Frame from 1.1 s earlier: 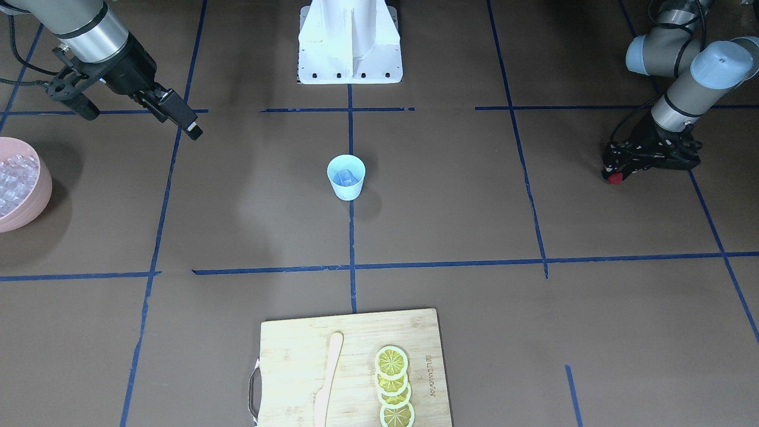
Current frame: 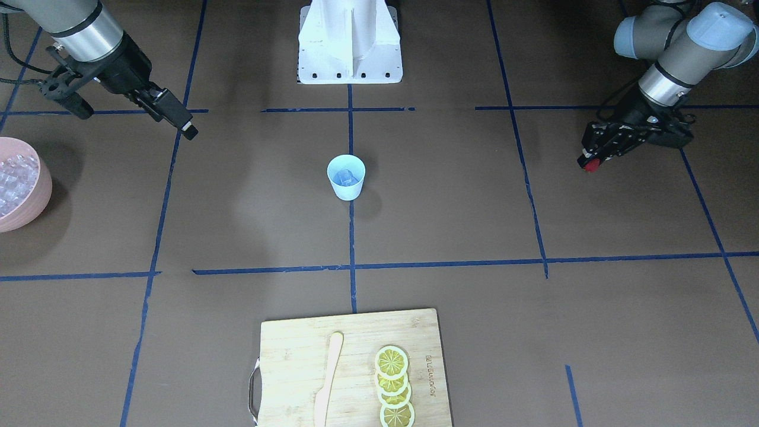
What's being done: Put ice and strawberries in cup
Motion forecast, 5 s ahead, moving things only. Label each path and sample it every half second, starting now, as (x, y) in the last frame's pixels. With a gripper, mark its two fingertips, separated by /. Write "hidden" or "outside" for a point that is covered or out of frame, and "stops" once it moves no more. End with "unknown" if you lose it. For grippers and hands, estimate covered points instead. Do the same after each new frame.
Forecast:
red strawberry: (592, 165) (468, 156) (378, 155) (360, 170) (349, 179) stops
robot's left gripper: (588, 168)/(578, 167) (489, 167)/(478, 166) (374, 154)/(361, 153) (351, 157)/(338, 156) (361, 157)/(334, 155) (398, 158)/(371, 156) (528, 152)/(499, 147) (687, 134)/(654, 125) outside outside/(755, 87) outside
robot's right gripper: (191, 136)/(161, 120) (178, 139)/(149, 122) (171, 141)/(142, 124) (167, 142)/(137, 125) (166, 142)/(136, 125) (113, 143)/(80, 128) outside outside outside outside outside

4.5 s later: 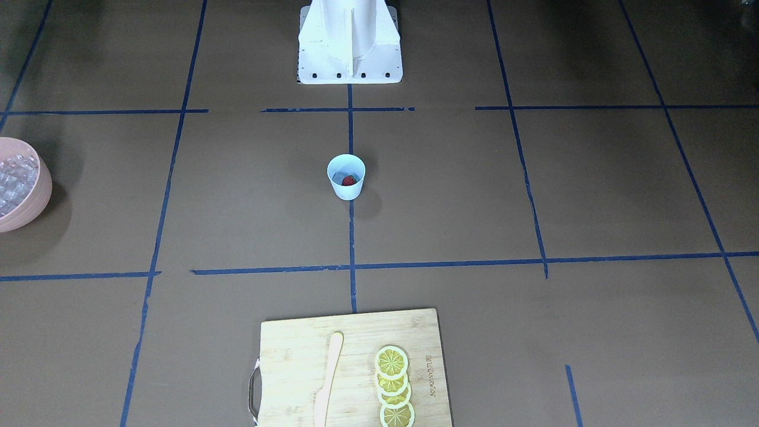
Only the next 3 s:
robot's left gripper: outside/(756, 87) outside outside outside outside stops

